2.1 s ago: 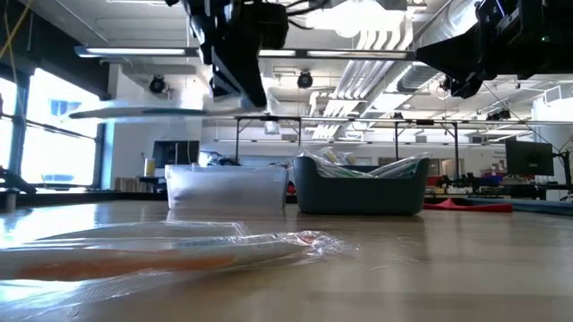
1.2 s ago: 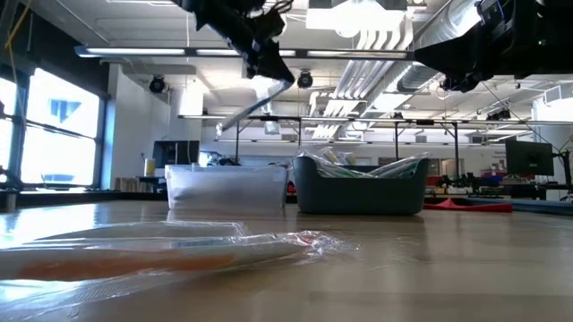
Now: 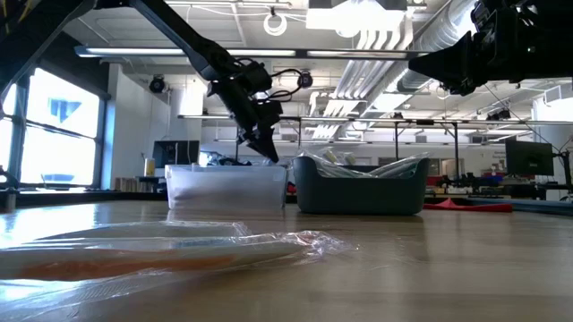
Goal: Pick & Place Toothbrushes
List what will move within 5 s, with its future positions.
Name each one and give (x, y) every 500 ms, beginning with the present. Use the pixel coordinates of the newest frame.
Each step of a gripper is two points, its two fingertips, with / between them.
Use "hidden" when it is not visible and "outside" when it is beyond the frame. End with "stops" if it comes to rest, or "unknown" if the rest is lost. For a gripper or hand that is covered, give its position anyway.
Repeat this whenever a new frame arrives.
robot's left gripper: (275, 160)/(276, 159) (269, 162)/(275, 161) (270, 153)/(278, 150) (281, 152)/(287, 144) (267, 144)/(265, 129) (288, 135)/(284, 117) (274, 136)/(271, 116) (236, 135)/(231, 119) (211, 101)/(186, 59) (315, 34)/outside outside

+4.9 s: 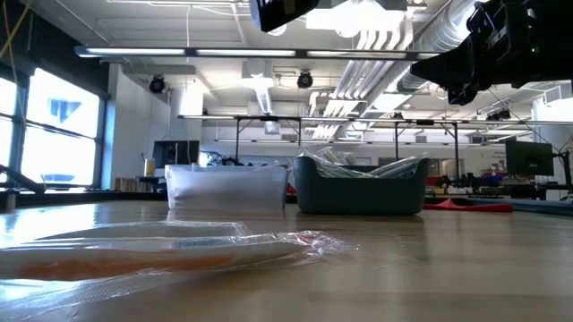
wrapped blue toothbrush: (127, 234) (127, 234) (127, 234) (127, 234) (127, 234) (127, 234) (127, 234) (125, 234) (116, 229) (116, 215) (140, 204)
robot's left gripper: outside outside (297, 48)/outside (195, 144)/(207, 114) (179, 184)/(187, 167) (179, 199)/(188, 184) (167, 224)/(169, 213) (168, 261)/(171, 254) (167, 264)/(168, 262) (220, 213)/(220, 210) (254, 204)/(254, 200)

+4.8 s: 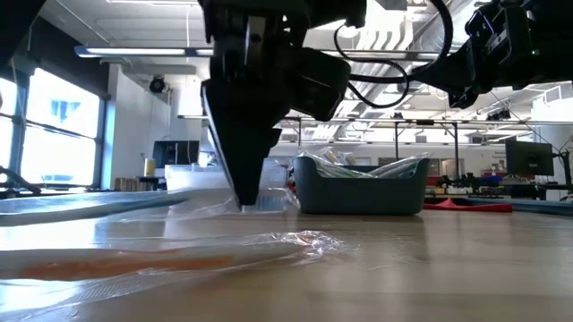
wrapped blue toothbrush: (133, 203) (151, 206) (169, 193) (183, 121) (196, 48) (210, 41) (224, 51) (233, 76) (239, 112) (245, 148) (242, 162)
robot's left gripper: (243, 206)/(244, 203) (255, 200)/(255, 196) (259, 204)/(259, 201) (247, 137)/(247, 134) (272, 9)/(272, 3) outside (262, 3)/(263, 1) (264, 40)/(265, 40) (270, 106)/(271, 106) (267, 127)/(268, 128) (266, 148)/(267, 149)

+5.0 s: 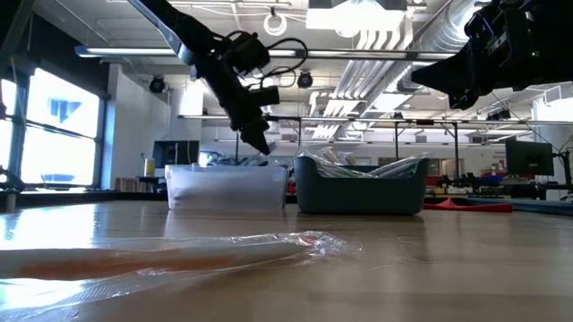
robot's left gripper: (266, 148)/(267, 149) (265, 151)/(266, 154) (264, 145)/(268, 150) (264, 120)/(269, 124) (281, 98)/(285, 100) (272, 71)/(278, 63) (264, 23)/outside (280, 40)/(289, 3) (299, 42)/(314, 1) (245, 133)/(269, 111) (223, 179)/(247, 161)
robot's right gripper: (411, 76)/(411, 76) (411, 76)/(411, 77) (411, 76)/(411, 77) (410, 71)/(410, 71) (410, 63)/(410, 64) (410, 63)/(410, 63) (410, 63)/(410, 63) (410, 63)/(410, 63) (410, 64)/(410, 64) (410, 69)/(410, 69) (411, 72)/(411, 72)

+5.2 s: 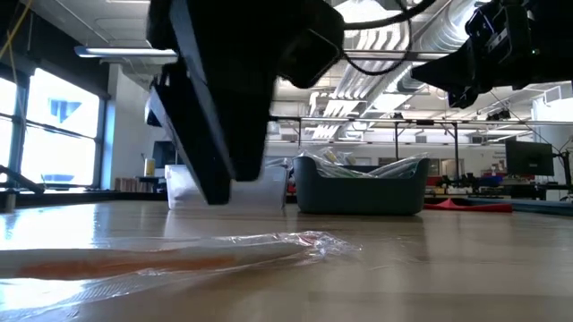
wrapped orange toothbrush: (143, 260) (141, 259) (141, 259) (145, 259) (144, 241) (163, 137) (239, 50) (303, 27) (317, 19) (324, 15) (331, 16)
robot's left gripper: (216, 200)/(241, 181) (212, 248)/(236, 234) (218, 281)/(245, 263) (226, 284)/(244, 273) (215, 244)/(215, 243) (215, 118)/(215, 118) (270, 27)/(270, 27) outside outside outside outside
robot's right gripper: (411, 72)/(411, 73) (411, 73)/(411, 73) (411, 73)/(411, 73) (411, 73)/(411, 73) (411, 73)/(411, 74) (411, 75)/(411, 75) (411, 72)/(411, 72) (415, 52)/(415, 53) (422, 32)/(419, 36) (404, 15)/(393, 32) (345, 19)/(339, 36)

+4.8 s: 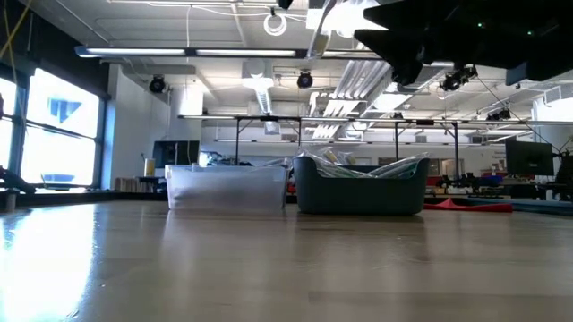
wrapped orange toothbrush: (328, 13) (335, 21) (343, 30) (341, 31) (341, 32) (341, 33) (341, 33) (343, 35) (344, 47) (344, 62) (344, 77)
robot's left gripper: outside outside outside outside (356, 3)/outside (344, 22)/(354, 6) (344, 22)/(354, 5) (295, 25)/(302, 14) (266, 57)/(270, 48) (227, 79)/(228, 71) (215, 96)/(214, 91)
robot's right gripper: (364, 16)/(357, 34) (336, 15)/(330, 33) (335, 17)/(332, 24) (334, 21)/(332, 25) (333, 22)/(332, 26) (333, 24)/(332, 28) (333, 24)/(332, 28) (333, 27)/(332, 31) (332, 34)/(331, 38) (333, 68)/(335, 70) (335, 84)/(338, 84)

